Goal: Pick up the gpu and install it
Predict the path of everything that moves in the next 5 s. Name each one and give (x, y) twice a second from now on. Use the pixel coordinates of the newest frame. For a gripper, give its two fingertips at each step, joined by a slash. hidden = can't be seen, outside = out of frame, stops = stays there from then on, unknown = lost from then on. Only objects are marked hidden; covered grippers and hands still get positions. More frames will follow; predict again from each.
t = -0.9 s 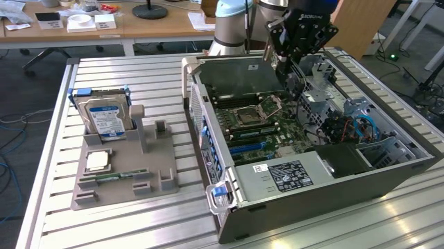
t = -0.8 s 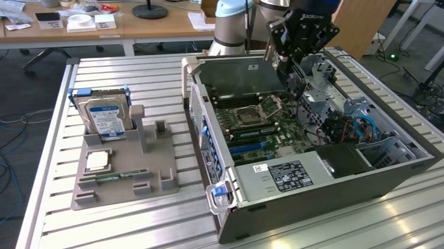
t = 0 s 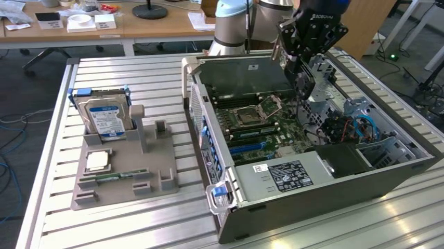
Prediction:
graphics card: (296, 68) (299, 67) (303, 67) (306, 66) (310, 66) (313, 65) (316, 65) stops
gripper: (260, 66)/(252, 67) (262, 66)/(255, 67) (263, 66)/(255, 67) (268, 65)/(261, 66) (273, 64)/(266, 65) (279, 63)/(272, 64) (283, 62)/(276, 63) stops

